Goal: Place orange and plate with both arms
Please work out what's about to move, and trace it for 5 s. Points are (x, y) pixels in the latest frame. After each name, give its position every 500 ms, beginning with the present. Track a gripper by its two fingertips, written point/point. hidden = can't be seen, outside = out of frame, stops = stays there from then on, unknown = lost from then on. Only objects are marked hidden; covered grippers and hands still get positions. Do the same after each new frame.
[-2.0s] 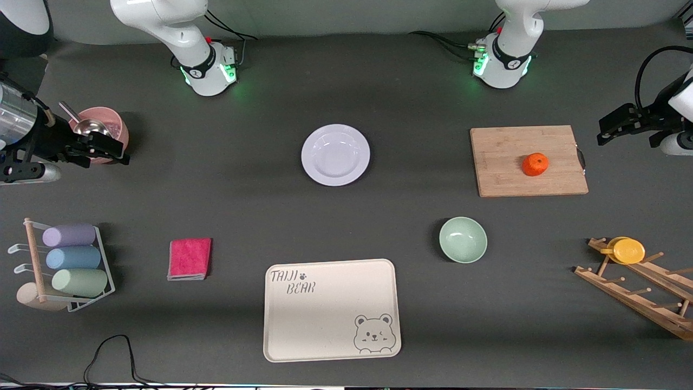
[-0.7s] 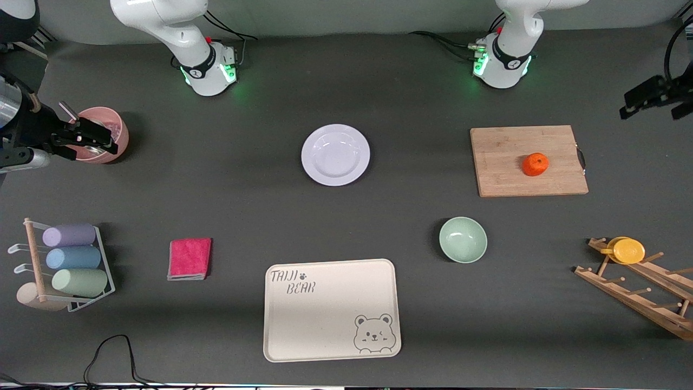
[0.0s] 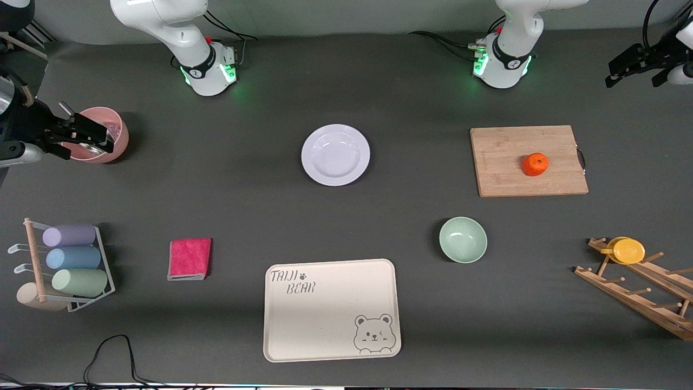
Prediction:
orange: (535, 164) (535, 164) (535, 164) (535, 164) (535, 164) (534, 164) (539, 163) (570, 155) (605, 133) (509, 126) (406, 115)
robot's left gripper: (609, 84)/(652, 83) (584, 121)/(623, 120) (557, 148)/(591, 148) (538, 162)/(569, 162) (526, 171)/(555, 171) (522, 170)/(549, 171) (525, 171)/(544, 172) (559, 164)/(582, 164) (605, 141)/(633, 141) (504, 136)/(531, 134) (395, 122)/(420, 118)
robot's right gripper: (72, 155)/(111, 149) (73, 155)/(112, 149) (80, 157)/(118, 150) (94, 162)/(129, 155) (120, 167)/(151, 160) (168, 172)/(187, 167) (186, 168)/(197, 161) (208, 161)/(214, 152) (220, 155)/(223, 144) (225, 157)/(228, 146) (228, 159)/(230, 149)

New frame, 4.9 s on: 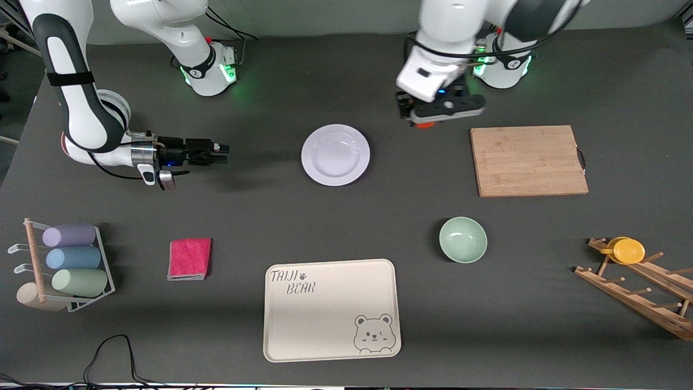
orange: (423, 114) (355, 118) (348, 130) (342, 142) (336, 152) stops
robot's left gripper: (415, 123)/(440, 119) (344, 126)/(367, 122) (328, 160)/(348, 155) (327, 155)/(344, 151) (328, 157)/(346, 154) (326, 158)/(345, 155) (323, 159)/(350, 154) (367, 133)/(404, 125) (503, 140)/(547, 131) (581, 149)/(627, 142) (626, 150)/(674, 145)
robot's right gripper: (227, 159)/(229, 149) (241, 152)/(243, 143) (249, 150)/(250, 142) (260, 150)/(261, 143) (260, 151)/(261, 143) (261, 153)/(261, 147) (261, 156)/(261, 149) (276, 156)/(277, 147) (291, 159)/(294, 148) (298, 160)/(301, 148) (308, 157)/(312, 145)

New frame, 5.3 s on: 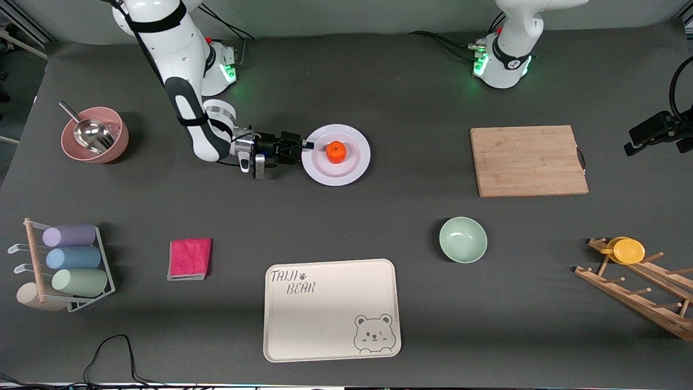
orange: (336, 152) (340, 149) (345, 146) (347, 148) (339, 159) (330, 178) (321, 218) (321, 267) (328, 285) (331, 294) (334, 300)
pale lavender plate: (336, 155) (338, 155) (341, 155) (343, 158) (335, 170) (324, 191) (315, 232) (315, 280) (322, 297) (325, 304) (328, 309)
robot's left gripper: (629, 151)/(679, 148) (616, 152)/(666, 151) (616, 152)/(667, 151) (612, 153)/(662, 152) (609, 154)/(659, 154) (607, 153)/(658, 154) (609, 153)/(660, 154) (608, 153)/(658, 154) (603, 152)/(653, 155) stops
robot's right gripper: (310, 157)/(313, 146) (313, 153)/(313, 153) (315, 154)/(315, 154) (317, 158)/(317, 158) (306, 166)/(306, 166) (287, 189)/(287, 188) (281, 230)/(281, 229) (274, 283)/(274, 283) (292, 293)/(292, 293) (296, 303)/(296, 303) (298, 305)/(298, 305)

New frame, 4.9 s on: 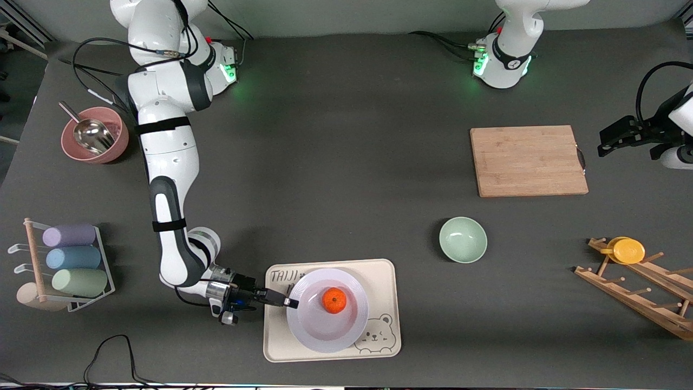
robot's right gripper: (297, 305)/(298, 305) (301, 304)/(301, 304) (297, 307)/(298, 303) (289, 316)/(290, 311) (271, 313)/(276, 306) (245, 290)/(257, 283) (206, 264)/(228, 258) (158, 227)/(190, 223) (140, 209)/(174, 207) (112, 189)/(147, 189) (104, 170)/(139, 168)

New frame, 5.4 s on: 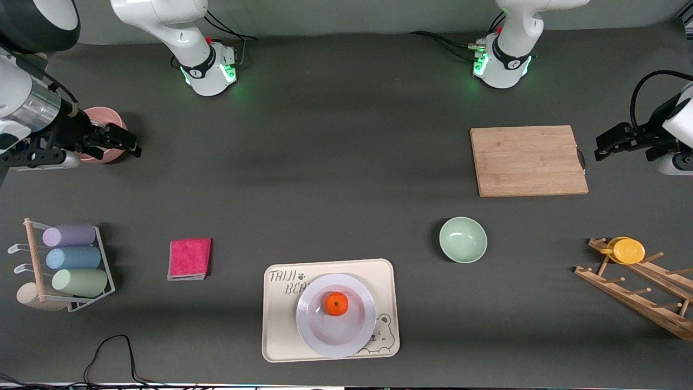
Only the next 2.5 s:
robot's right gripper: (103, 156)/(138, 154) (103, 157)/(139, 155) (91, 170)/(127, 168) (86, 169)/(122, 168) stops

